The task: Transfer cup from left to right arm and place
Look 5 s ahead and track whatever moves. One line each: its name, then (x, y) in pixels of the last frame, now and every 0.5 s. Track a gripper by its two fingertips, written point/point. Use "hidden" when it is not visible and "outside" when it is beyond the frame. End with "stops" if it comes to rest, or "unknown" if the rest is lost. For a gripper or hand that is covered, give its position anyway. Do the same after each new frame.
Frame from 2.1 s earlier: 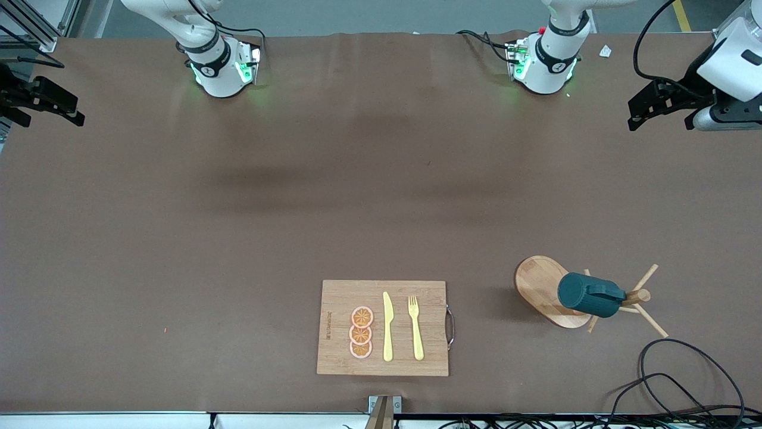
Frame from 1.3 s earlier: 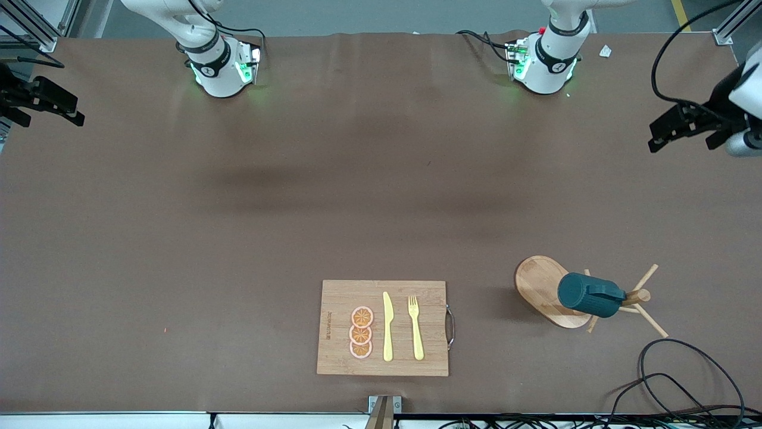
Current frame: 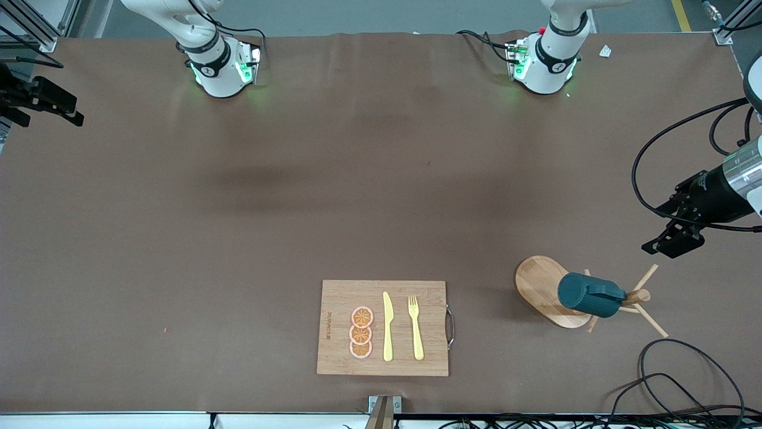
dark teal cup: (591, 294) (591, 294) (591, 294) (591, 294) (591, 294) (591, 294) (588, 295) (581, 296) (550, 290) (494, 270) (437, 249)
robot's left gripper: (647, 250)/(658, 216) (644, 264)/(642, 225) (636, 282)/(629, 243) (635, 292)/(628, 256) (617, 303)/(611, 274) (610, 302)/(606, 278) (607, 296)/(606, 285) (601, 295)/(600, 286) (569, 289)/(569, 279) (502, 266)/(506, 257) (439, 242)/(445, 235)

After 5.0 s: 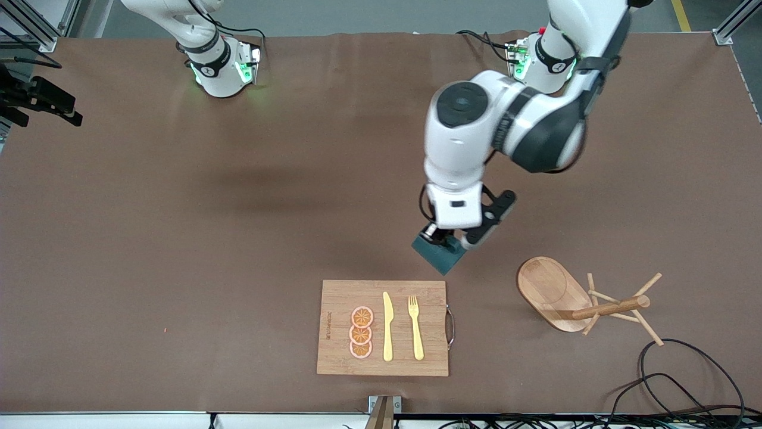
dark teal cup: (438, 249) (405, 235) (393, 215) (389, 208) (385, 204) (382, 202) stops
robot's left gripper: (441, 242)/(446, 236) (392, 223)/(399, 218) (381, 199)/(388, 195) (379, 195)/(385, 192) (373, 191)/(381, 187) (367, 186)/(384, 178) (337, 146)/(365, 134) (339, 114)/(367, 97) (387, 115)/(420, 90) (474, 141)/(513, 113) (560, 152)/(607, 132)
robot's right gripper: (29, 122)/(79, 122) (23, 121)/(74, 121) (22, 122)/(73, 122) (26, 129)/(75, 129) (53, 158)/(97, 159) (55, 169)/(99, 171) (94, 182)/(133, 184) (172, 197)/(207, 201) (236, 197)/(271, 201) (308, 196)/(341, 199) (335, 196)/(367, 197)

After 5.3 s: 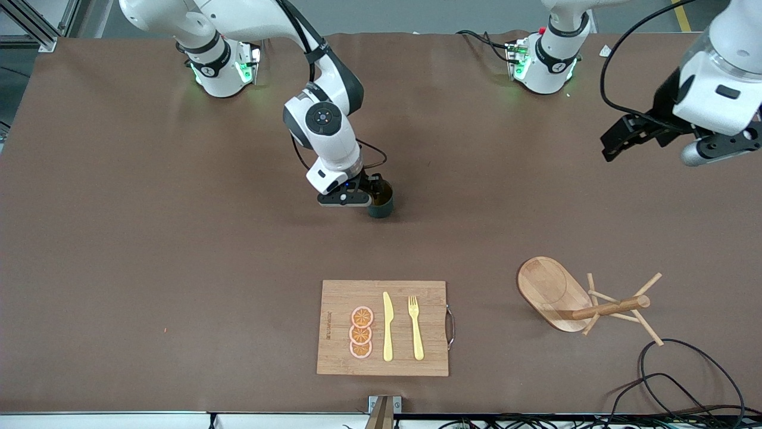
dark teal cup: (379, 198) (379, 198) (367, 202) (331, 211) (249, 224) (187, 229) (166, 230) (175, 230) stops
robot's left gripper: (606, 157)/(655, 143) (634, 159)/(686, 154) (638, 164)/(691, 160) (658, 173)/(715, 167) (661, 170)/(719, 166) (658, 145)/(715, 142) (647, 130)/(702, 128) stops
robot's right gripper: (344, 196)/(374, 196) (356, 199)/(370, 197) (361, 202)/(362, 202) (320, 218)/(322, 217) (231, 237)/(232, 236) (174, 242)/(175, 241) (147, 243)/(148, 242) (162, 241)/(162, 239) (167, 244)/(171, 238) (158, 250)/(173, 223) (131, 240)/(159, 215)

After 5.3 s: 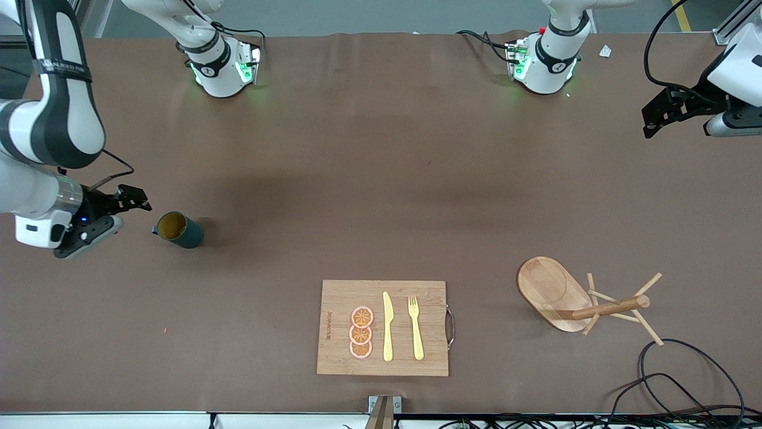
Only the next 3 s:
robot's left gripper: (647, 134)/(703, 132) (641, 133)/(695, 132) (638, 132)/(691, 131) (633, 130)/(686, 129) stops
robot's right gripper: (116, 230)/(148, 208) (69, 204)/(111, 195) (29, 186)/(77, 181) (37, 179)/(85, 176) (50, 178)/(98, 175) (29, 157)/(79, 154) (17, 129)/(69, 127)

